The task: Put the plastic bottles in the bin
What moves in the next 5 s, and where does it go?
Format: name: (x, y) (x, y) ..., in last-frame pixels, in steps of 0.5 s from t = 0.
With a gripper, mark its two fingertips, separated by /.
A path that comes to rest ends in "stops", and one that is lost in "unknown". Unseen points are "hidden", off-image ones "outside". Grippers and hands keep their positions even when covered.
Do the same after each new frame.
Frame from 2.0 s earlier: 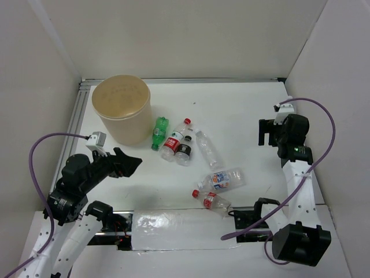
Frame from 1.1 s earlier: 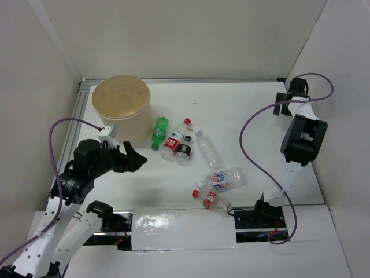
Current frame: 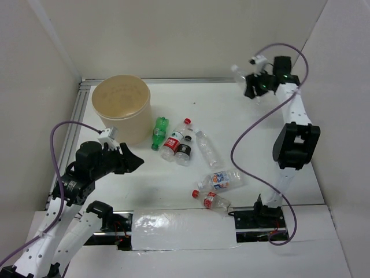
clear bottle with blue-white cap: (247, 83) (147, 66) (120, 79) (129, 103) (132, 108) (130, 112) (128, 115) stops
green bottle: (160, 133) (160, 133) (160, 133) (160, 133) hidden hidden (164, 135) (164, 123) (128, 59) (131, 77) (133, 94)
large bottle with red-white label: (175, 140) (175, 140) (175, 140) (175, 140) (175, 140) (175, 140) (177, 141) (182, 142) stops
small bottle with black label: (184, 151) (184, 151) (184, 151) (184, 151) (184, 151) (184, 151) (187, 152) (193, 154) stops
clear unlabelled bottle: (208, 149) (208, 149) (208, 149) (208, 149) (208, 149) (208, 149) (209, 149) (209, 149) (208, 148) (204, 125) (199, 102)
robot's left gripper: (135, 160)/(143, 160) (132, 164)/(141, 163) (131, 163)/(145, 162) (147, 155)/(163, 157) (152, 144)/(171, 147) (154, 130)/(170, 132) (152, 135)/(165, 137) (167, 134)/(178, 138) (121, 75)/(136, 72) (111, 101)/(131, 95) (152, 136)/(170, 142)
robot's right gripper: (244, 95)/(253, 90) (145, 66)/(150, 52) (116, 99)/(123, 81) (161, 64)/(167, 58) (230, 101)/(235, 99) (236, 119)/(240, 116) (237, 128)/(242, 125) (226, 140)/(237, 132) (212, 148)/(225, 141) (205, 147)/(219, 140) (205, 145)/(214, 139)

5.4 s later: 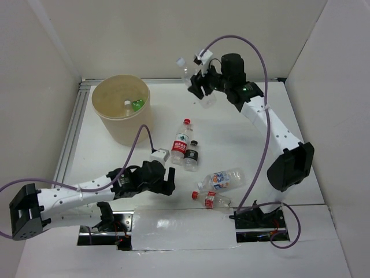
large bottle with red-white label: (181, 142) (181, 142) (181, 142) (182, 142) (180, 132) (145, 71) (119, 88) (125, 106) stops
small bottle with black label: (191, 156) (191, 156) (191, 156) (192, 158) (192, 164) (188, 163) (188, 163) (188, 163) (184, 153) (168, 122) (138, 78)
clear unlabelled bottle: (196, 83) (131, 82) (118, 113) (115, 115) (119, 117) hidden hidden hidden hidden hidden hidden
robot's left gripper: (157, 181)/(174, 187) (157, 187)/(174, 190) (157, 168)/(175, 170) (174, 142)/(190, 145) (178, 143)/(186, 145) (137, 81)/(147, 80) (103, 96)/(122, 90) (122, 104)/(144, 102) (128, 161)/(146, 161) (138, 169)/(154, 170) (147, 178)/(161, 178)
robot's right gripper: (188, 89)/(196, 79) (111, 83)/(118, 69) (126, 85)/(138, 70) (210, 104)/(220, 96) (220, 129)/(230, 122) (211, 145)/(219, 138) (196, 152)/(203, 140) (198, 164)/(190, 145) (193, 177)/(184, 165) (169, 124)/(166, 113) (118, 87)/(120, 74)

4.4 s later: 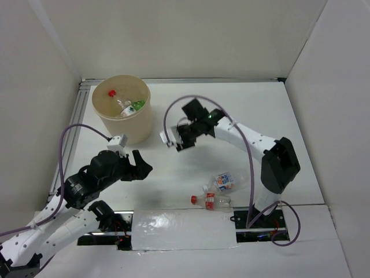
small bottle with black label: (176, 136) (140, 73) (133, 102) (134, 107) stops
wide bottle with blue-orange label: (227, 181) (227, 181) (227, 181) (227, 181) (227, 179) (228, 178) (228, 178) (228, 178) (228, 178) (209, 114) (143, 93)
small cola bottle with red label: (211, 202) (211, 202) (211, 202) (211, 202) (214, 202) (200, 170) (139, 101) (127, 103) (128, 98) stops
robot's left gripper: (135, 167)/(152, 167) (145, 178)/(160, 178) (157, 181)/(170, 182) (192, 192)/(201, 208) (198, 195)/(201, 203) (178, 169)/(184, 176) (115, 92)/(124, 90) (111, 100)/(131, 95) (143, 131)/(164, 137) (154, 183)/(172, 187) (154, 198)/(171, 201)
robot's right gripper: (179, 147)/(174, 137) (128, 80)/(129, 66) (112, 102)/(116, 81) (212, 89)/(215, 84) (229, 126)/(233, 121) (235, 143)/(243, 129) (231, 158)/(233, 150) (225, 172)/(227, 153) (225, 184)/(225, 171) (204, 117)/(206, 106) (121, 98)/(122, 86)

